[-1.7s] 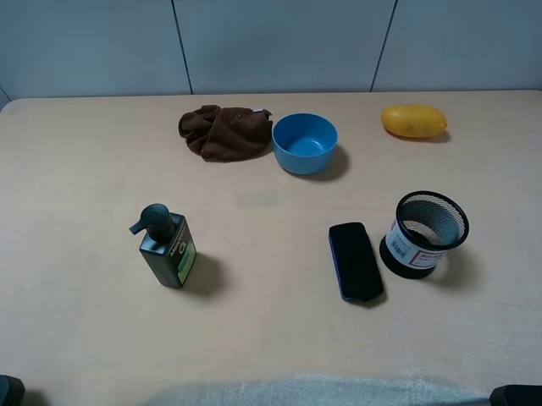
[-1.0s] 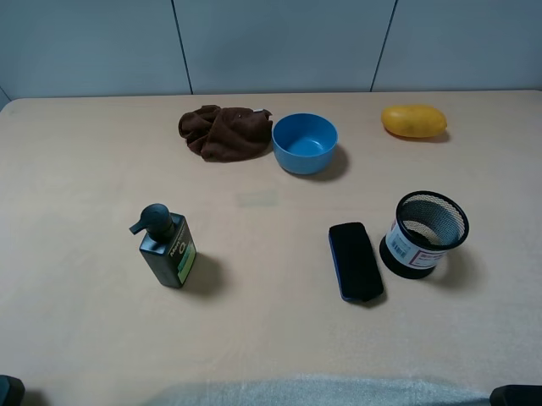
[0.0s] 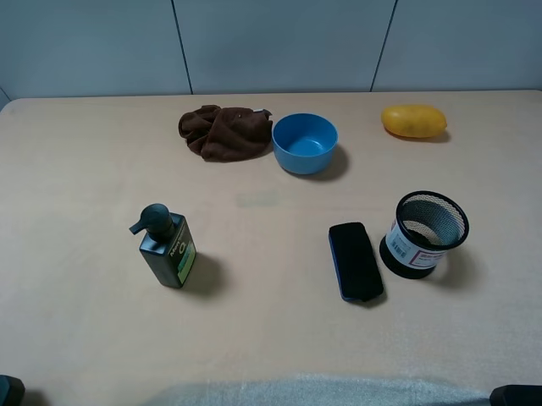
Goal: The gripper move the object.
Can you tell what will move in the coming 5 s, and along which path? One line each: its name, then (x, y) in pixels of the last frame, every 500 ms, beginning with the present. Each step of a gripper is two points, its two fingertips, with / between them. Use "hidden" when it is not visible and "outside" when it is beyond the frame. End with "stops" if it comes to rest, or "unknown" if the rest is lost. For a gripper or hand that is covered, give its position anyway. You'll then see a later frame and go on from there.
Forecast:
black mesh pen holder with white label: (424, 235) (424, 235) (424, 235) (424, 235) (424, 235) (424, 235) (424, 235) (429, 232) (434, 231) (438, 227) (448, 207)
black robot gripper: outside outside (500, 209)/(540, 211) (467, 210)/(533, 212) (445, 218)/(515, 221) (434, 229)/(501, 233) (427, 238)/(491, 243) (440, 238)/(469, 245) (446, 237)/(459, 242) (450, 231)/(457, 235) (461, 211)/(468, 215)

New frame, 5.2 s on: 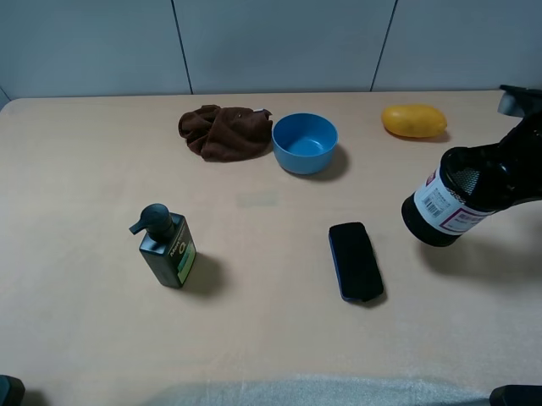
black mesh pen holder with white label: (454, 197) (473, 195) (474, 199) (420, 197) (366, 195) (324, 197) (284, 202) (261, 206) (255, 211) (256, 221) (255, 228)
black robot gripper: (467, 201)/(474, 205) (488, 199)/(495, 202) (489, 201)/(496, 205) (433, 202)/(439, 206) (379, 204)/(386, 207) (339, 207)/(345, 210) (301, 213)/(308, 215) (279, 217)/(286, 219) (273, 221)/(280, 223) (274, 230)/(281, 231) (274, 236)/(280, 237)

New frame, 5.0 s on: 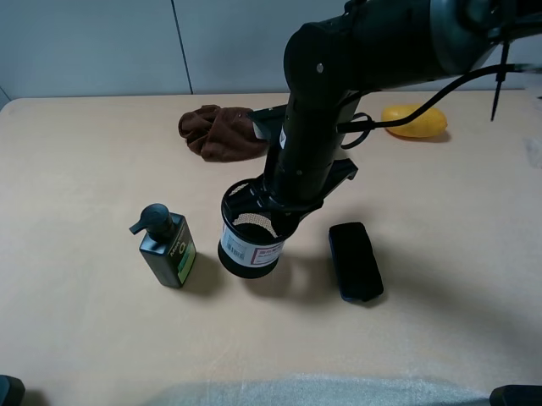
black mesh pen holder with white label: (255, 228) (249, 233) (244, 250) stops
black robot gripper: (274, 236)/(280, 237) (268, 241)/(275, 242) (263, 245)/(286, 236) (253, 247)/(296, 232) (247, 239)/(294, 222) (253, 228)/(302, 209) (269, 210)/(324, 187) (294, 180)/(369, 147) (354, 127)/(440, 81) (436, 64)/(531, 16) outside

